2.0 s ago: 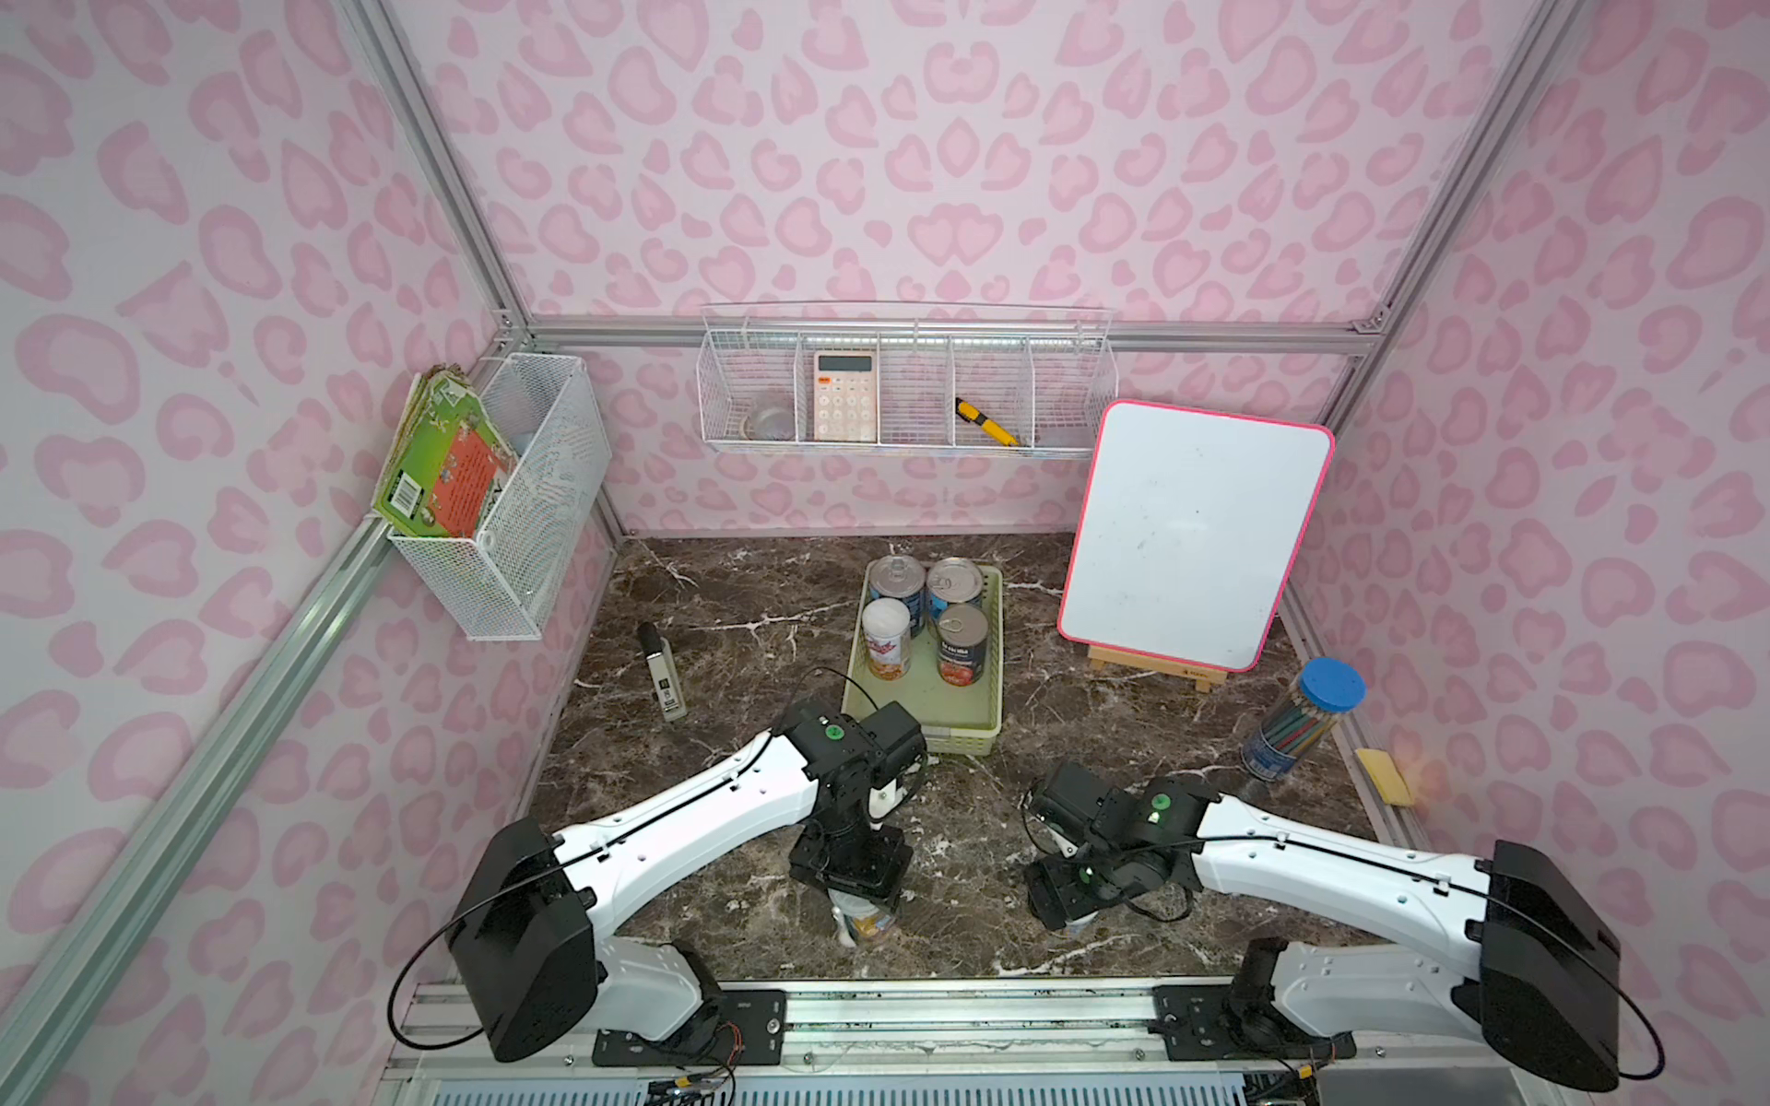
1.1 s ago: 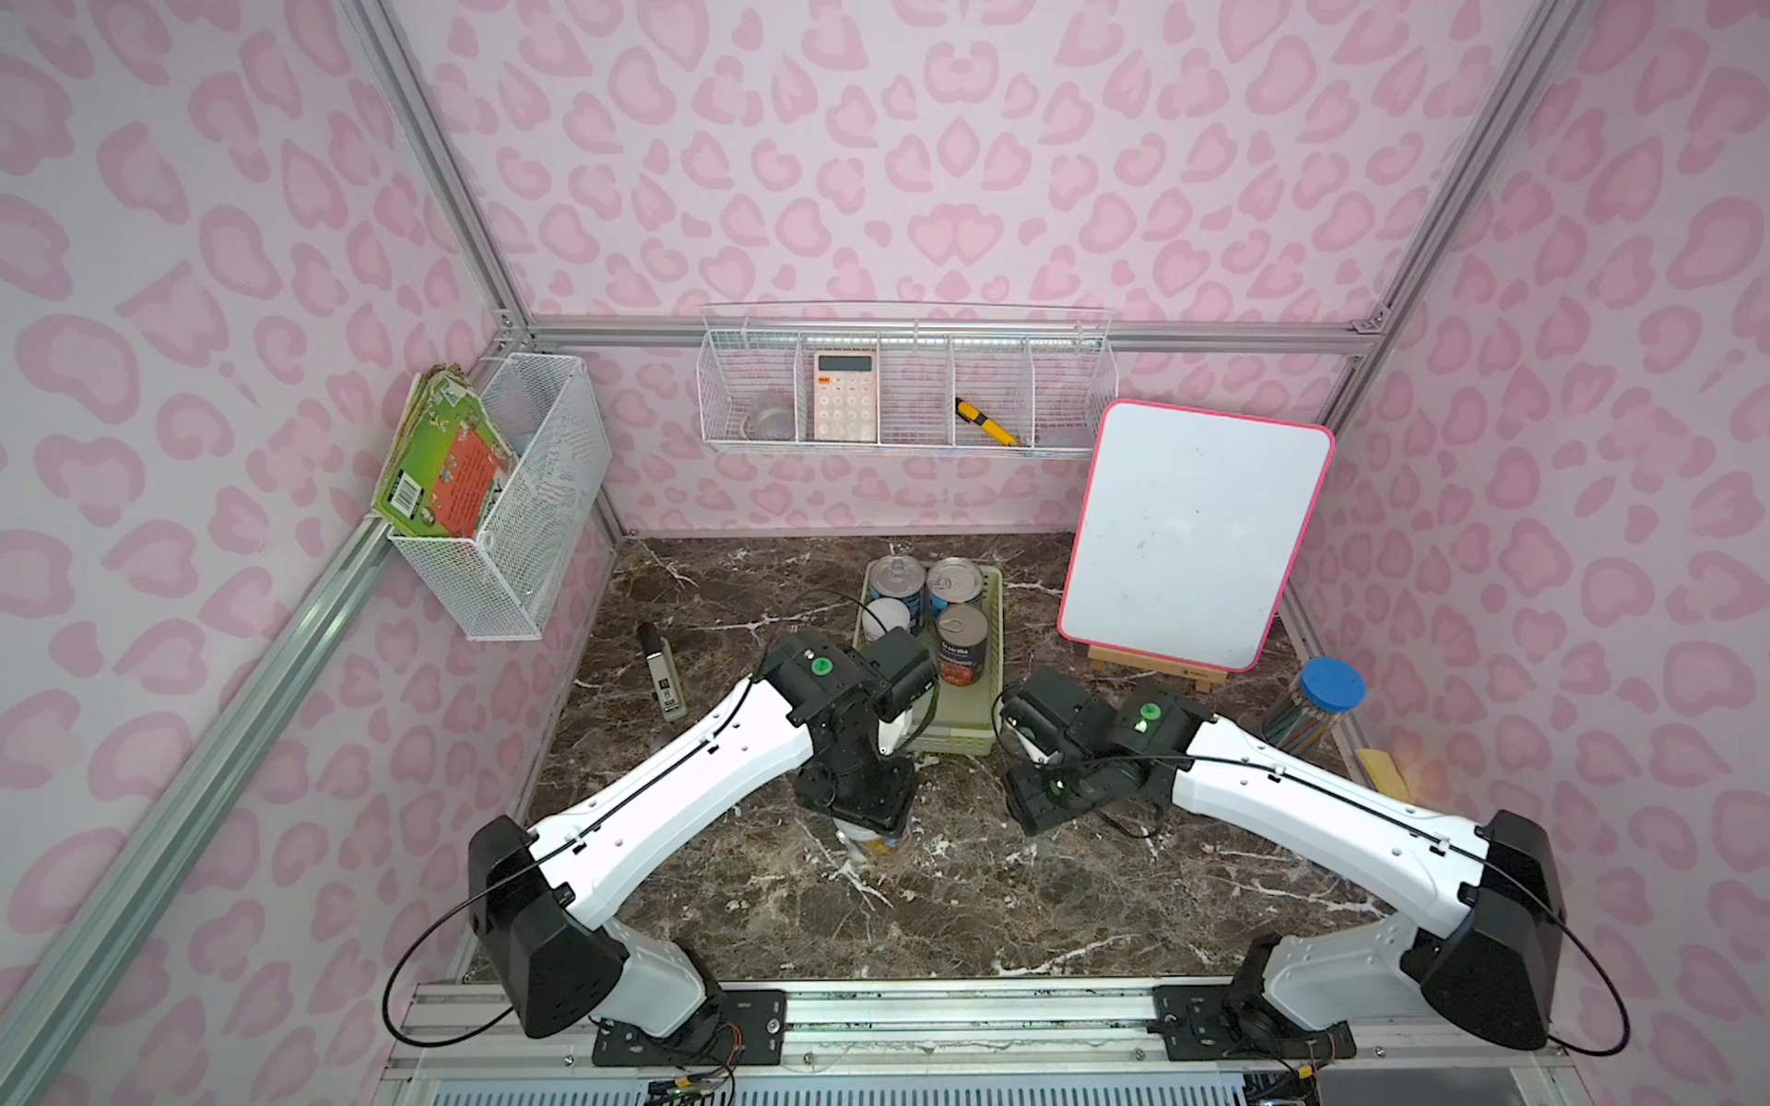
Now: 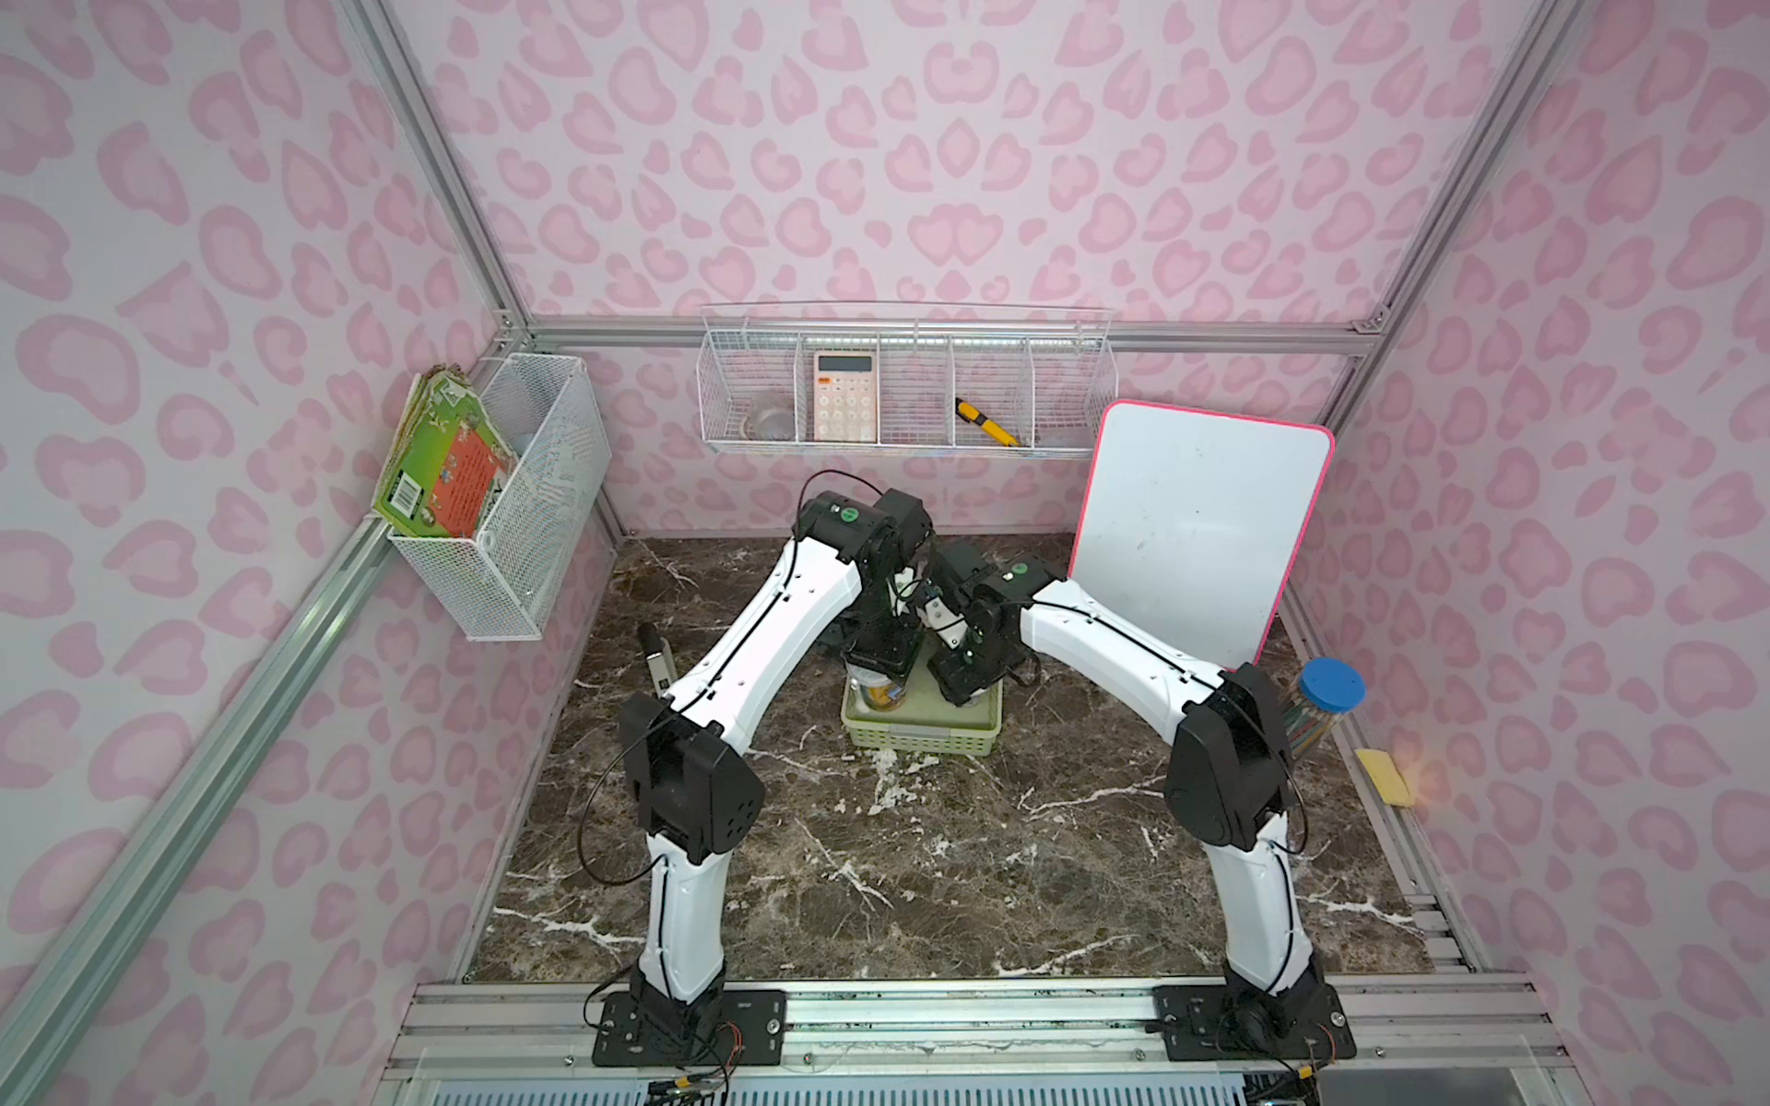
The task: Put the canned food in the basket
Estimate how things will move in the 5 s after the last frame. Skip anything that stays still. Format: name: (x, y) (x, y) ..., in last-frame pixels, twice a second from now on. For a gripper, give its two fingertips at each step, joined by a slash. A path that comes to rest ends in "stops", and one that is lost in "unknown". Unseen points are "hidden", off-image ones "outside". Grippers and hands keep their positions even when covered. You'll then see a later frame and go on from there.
robot's left gripper: (857, 668)/(903, 682) (858, 685)/(902, 699) (860, 692)/(904, 703) (862, 679)/(906, 688) (850, 690)/(914, 702) (829, 641)/(902, 653) (798, 632)/(874, 642) (794, 631)/(871, 641) (794, 640)/(870, 650) (785, 652)/(862, 663) (762, 658)/(834, 662)
robot's right gripper: (947, 695)/(983, 670) (948, 714)/(982, 690) (936, 720)/(979, 689) (935, 705)/(982, 674) (941, 704)/(988, 675) (945, 698)/(991, 672) (926, 710)/(968, 685) (925, 719)/(967, 694) (940, 710)/(983, 683) (947, 700)/(995, 672) (958, 700)/(960, 699)

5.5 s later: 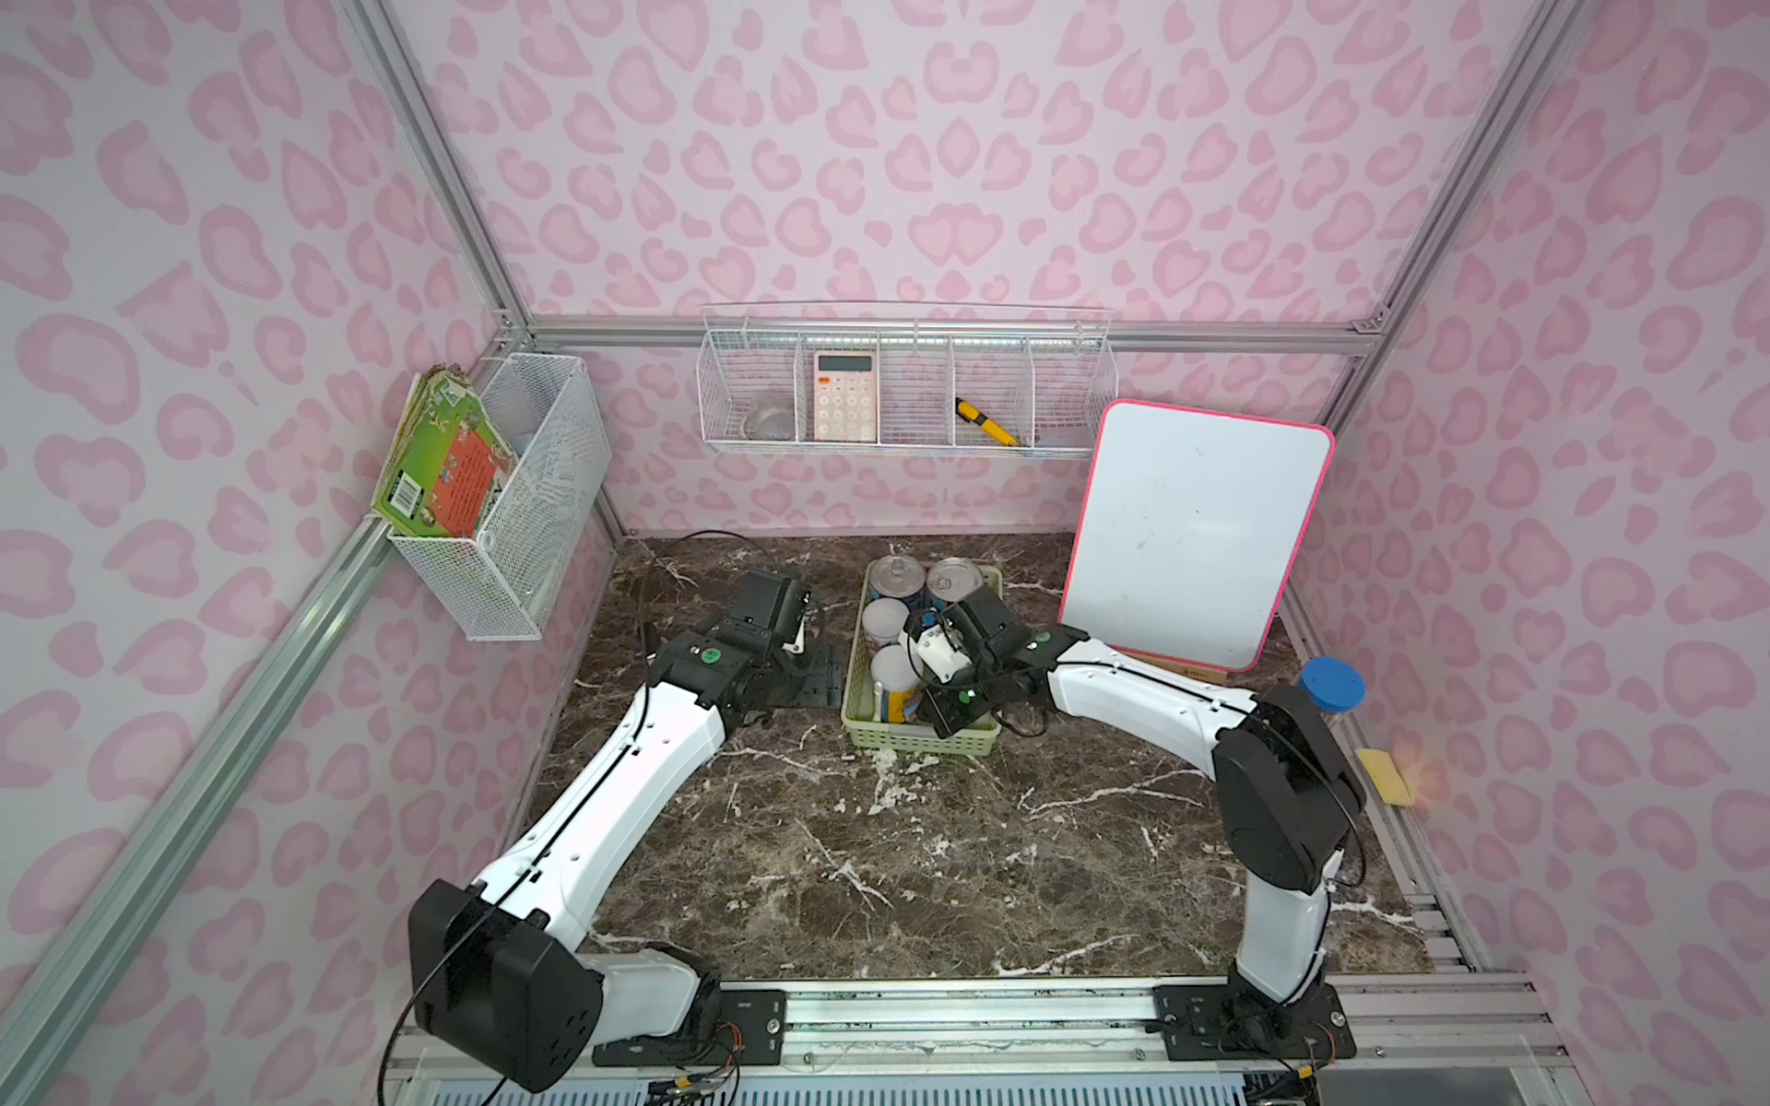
robot's left gripper: (777, 676)/(838, 675) (810, 668)/(875, 668) (804, 672)/(872, 672) (785, 668)/(858, 668) (736, 659)/(805, 644) (723, 654)/(784, 632) (804, 683)/(842, 669) (834, 723)/(869, 712) (823, 742)/(860, 728) (805, 750)/(845, 734) (779, 714)/(840, 692)
robot's right gripper: (918, 716)/(920, 715) (911, 719)/(913, 718) (899, 709)/(901, 708) (910, 714)/(929, 701) (1008, 675)/(1059, 664) (1072, 678)/(1138, 672) (976, 714)/(1024, 705) (983, 714)/(1012, 709) (1001, 718)/(1009, 716) (992, 751)/(1002, 748) (995, 706)/(1049, 690)

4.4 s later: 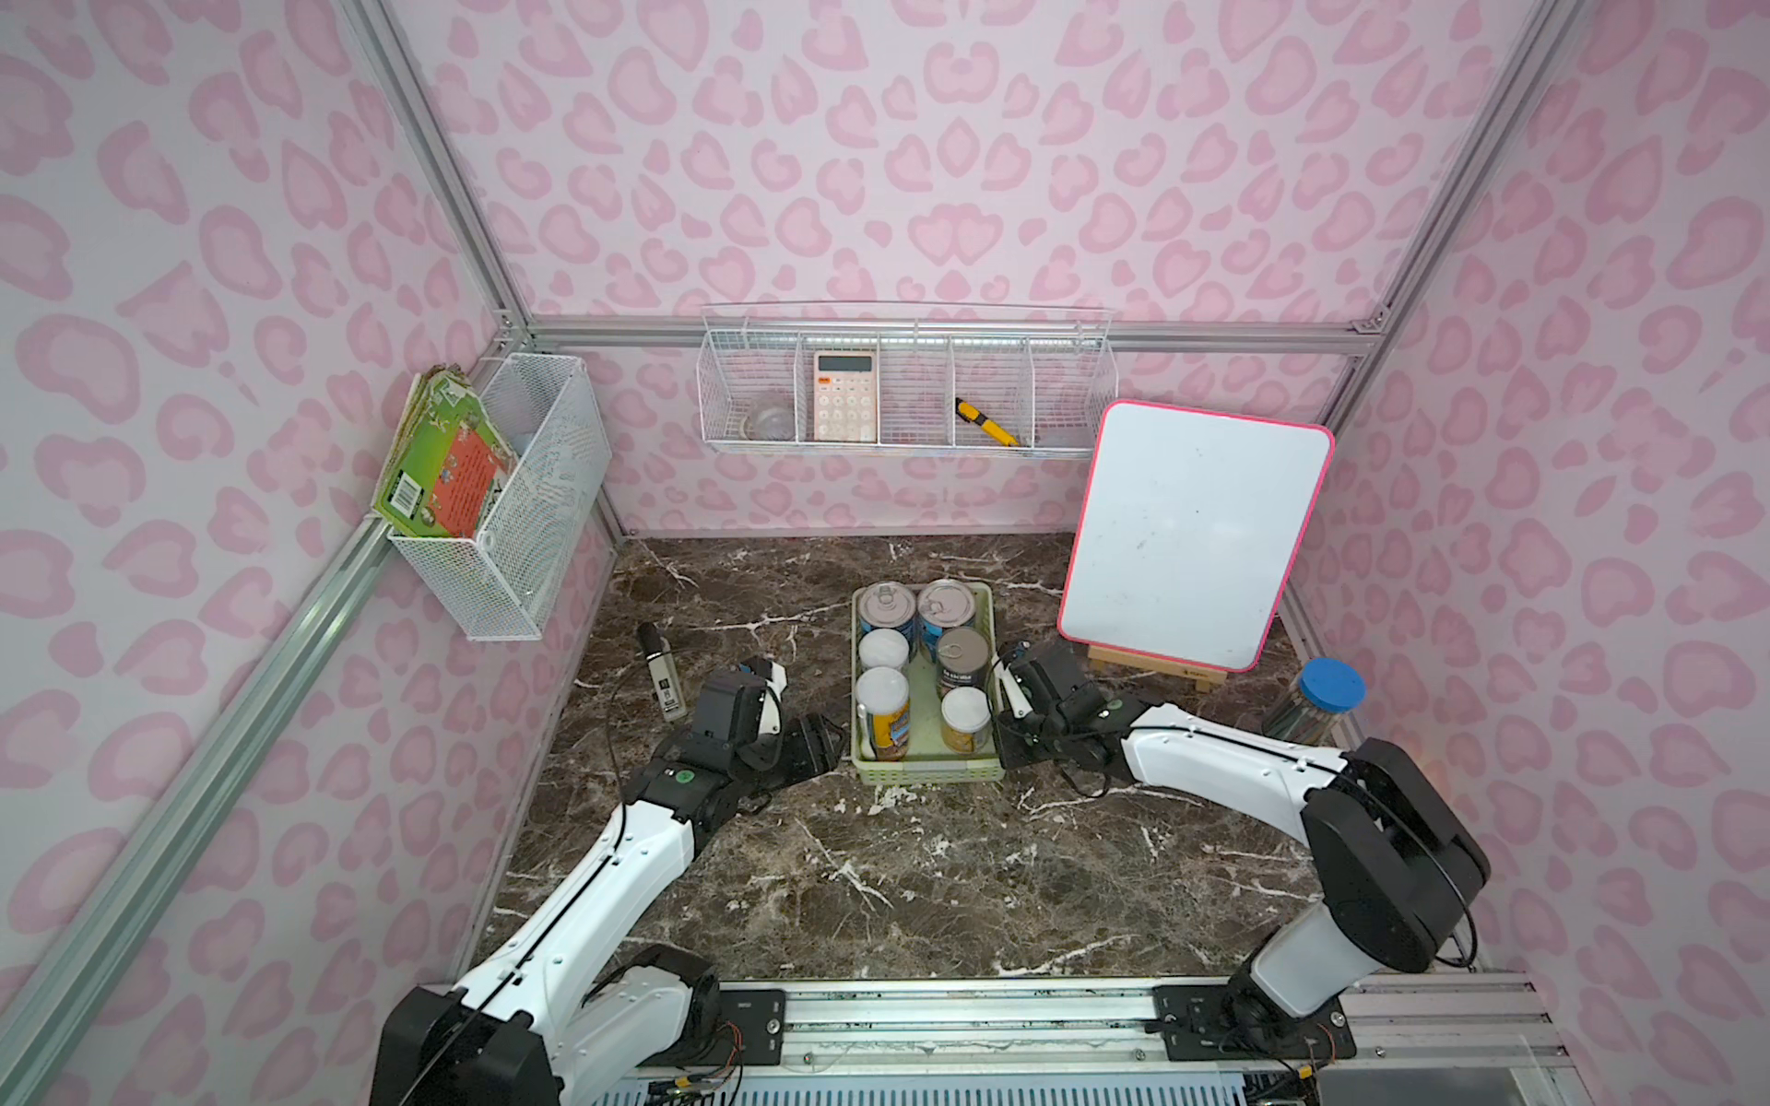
robot's left gripper: (807, 751)/(846, 736) (782, 725)/(841, 703) (765, 686)/(830, 666) (747, 697)/(812, 676) (745, 699)/(810, 678) (743, 701)/(809, 680) stops
robot's right gripper: (995, 747)/(1002, 745) (996, 729)/(1048, 716) (943, 614)/(999, 592) (926, 622)/(978, 596) (921, 613)/(973, 585) (916, 622)/(966, 592) (927, 628)/(978, 594) (932, 631)/(983, 597) (931, 630)/(971, 605) (941, 625)/(987, 599) (941, 624)/(988, 602)

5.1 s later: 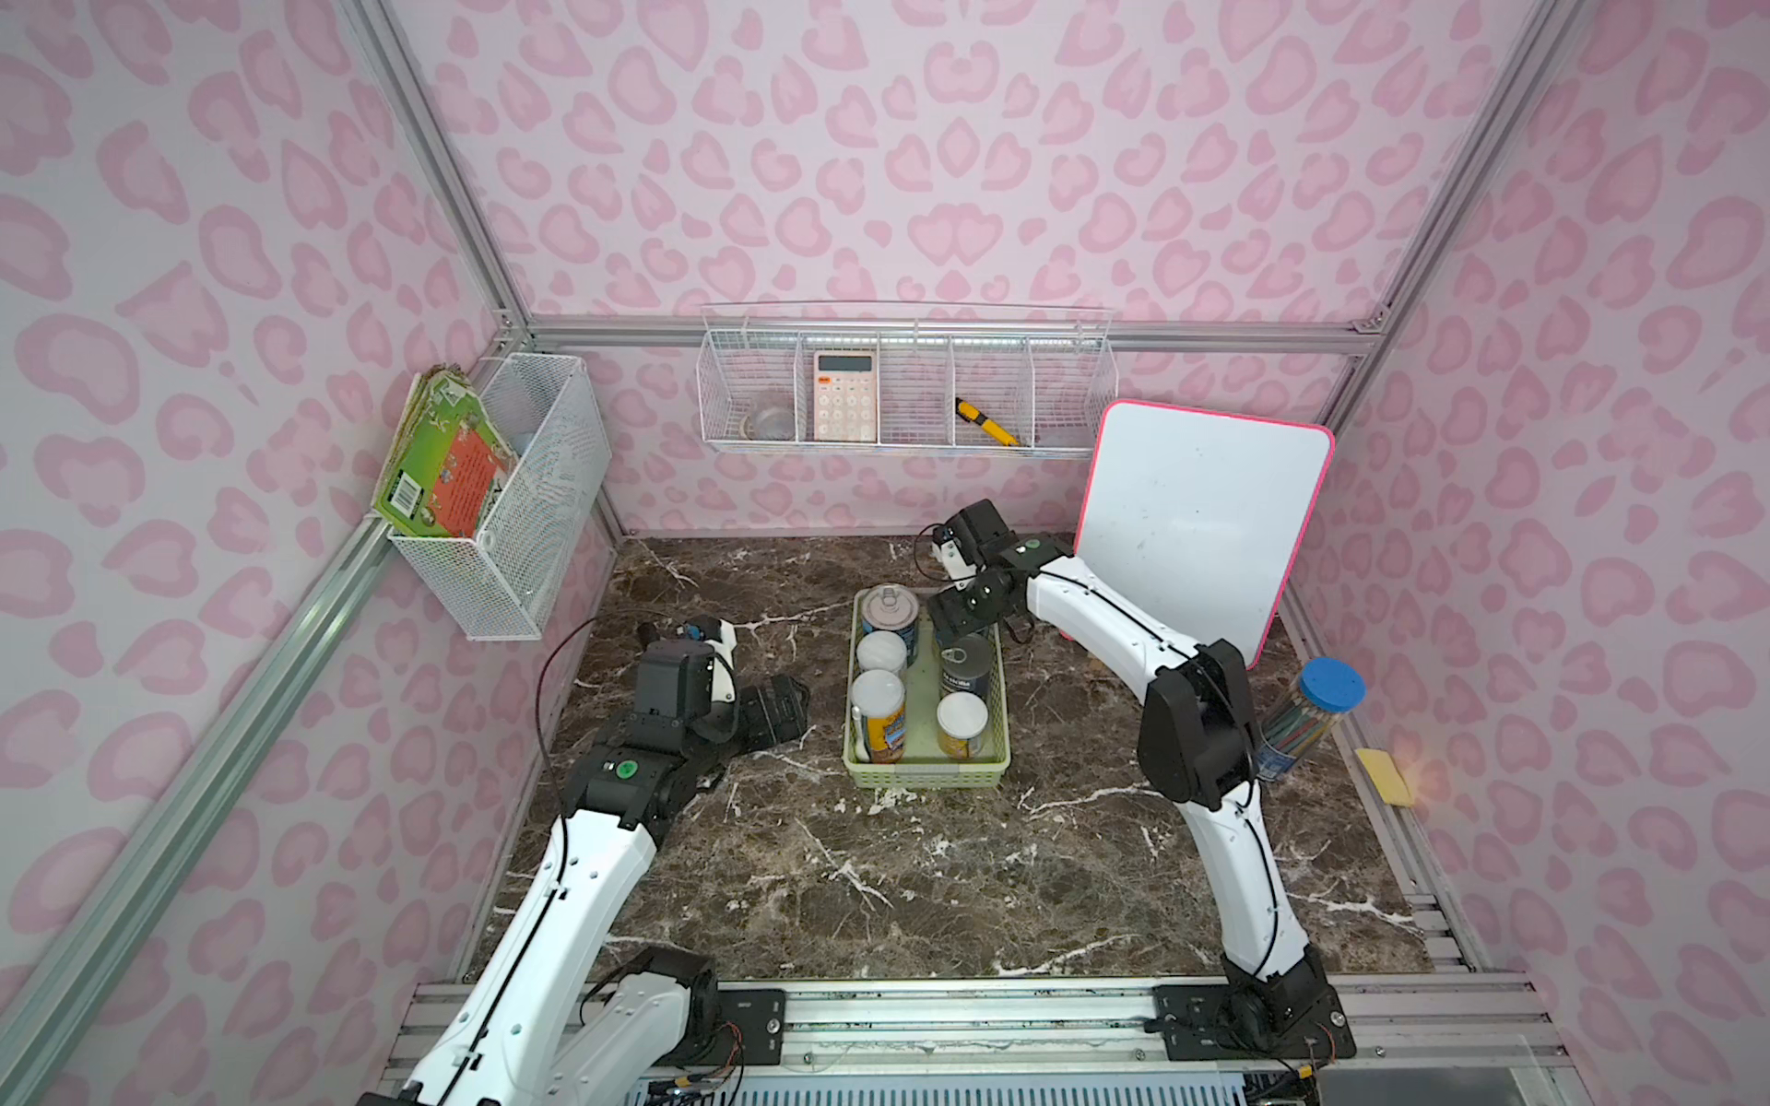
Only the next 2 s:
clear tube with blue lid: (1300, 722) (1300, 722) (1309, 720) (1350, 722) (1370, 754)
robot's left gripper: (741, 711)/(807, 692) (719, 697)/(788, 676) (659, 709)/(730, 687) (670, 713)/(737, 699) (666, 691)/(733, 676)
robot's right gripper: (940, 624)/(991, 600) (972, 588)/(1036, 560) (1162, 667)/(1241, 672) (1201, 711)/(1278, 727) (1199, 671)/(1275, 686)

